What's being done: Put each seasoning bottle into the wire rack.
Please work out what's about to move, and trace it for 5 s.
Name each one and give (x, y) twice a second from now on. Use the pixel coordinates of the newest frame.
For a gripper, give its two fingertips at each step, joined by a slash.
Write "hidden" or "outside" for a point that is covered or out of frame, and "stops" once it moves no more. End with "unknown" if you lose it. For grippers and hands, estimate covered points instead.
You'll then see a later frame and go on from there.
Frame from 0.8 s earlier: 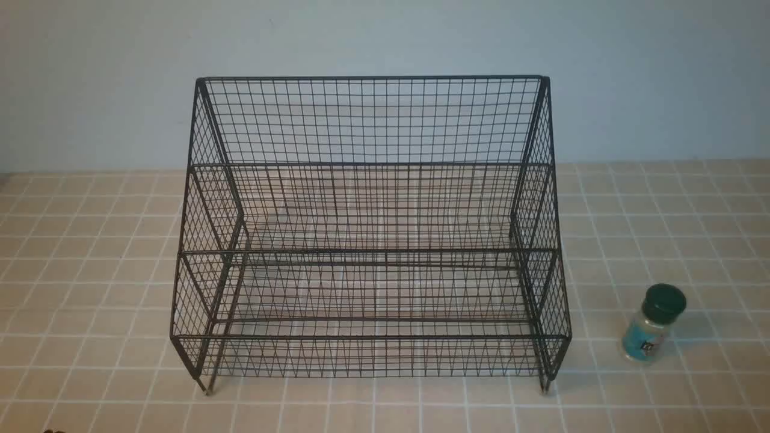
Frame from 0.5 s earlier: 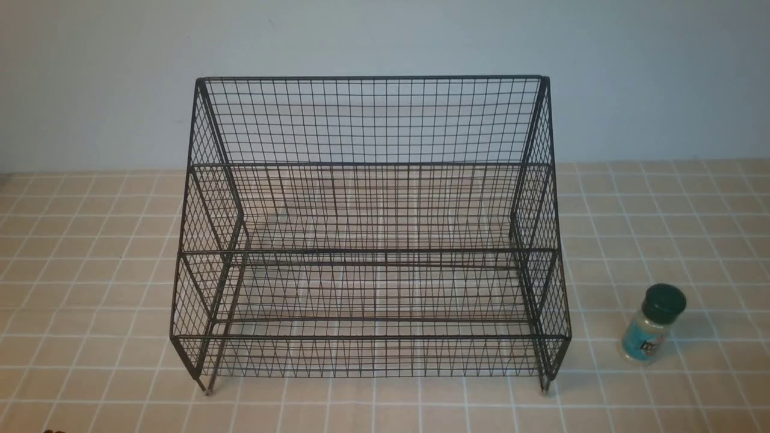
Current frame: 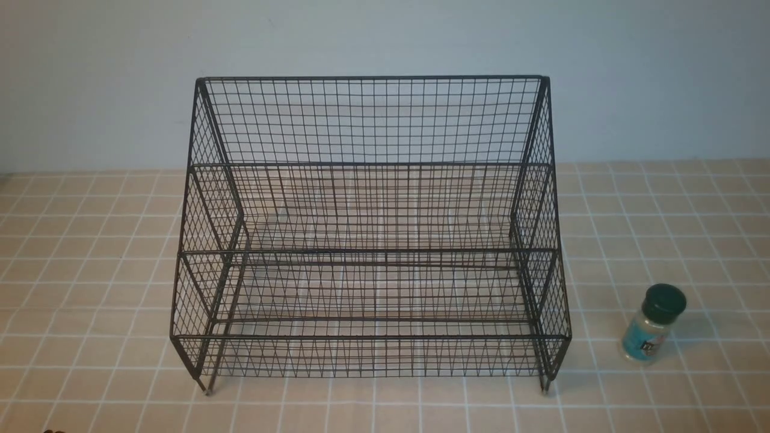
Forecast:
seasoning bottle with green cap: (653, 324) (653, 324) (653, 324) (653, 324) (653, 324) (653, 324) (653, 324) (656, 324) (635, 210) (527, 267) (504, 313)
robot's right gripper: outside outside outside outside outside (727, 278)/(731, 279) (633, 283)/(687, 274) (638, 321)/(676, 314) (651, 187)/(693, 180) (506, 258)/(543, 242) (485, 312)/(518, 297)

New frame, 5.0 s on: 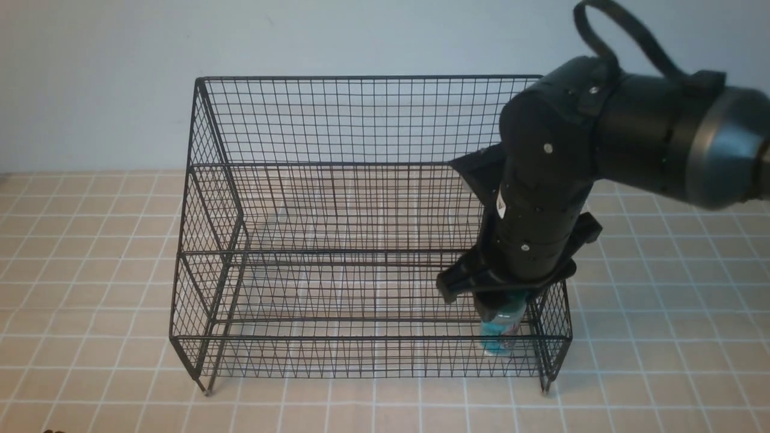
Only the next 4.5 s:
robot's right gripper: (485, 312)/(518, 297) (477, 317)/(526, 295) (550, 110)/(606, 93) outside outside outside outside outside outside outside

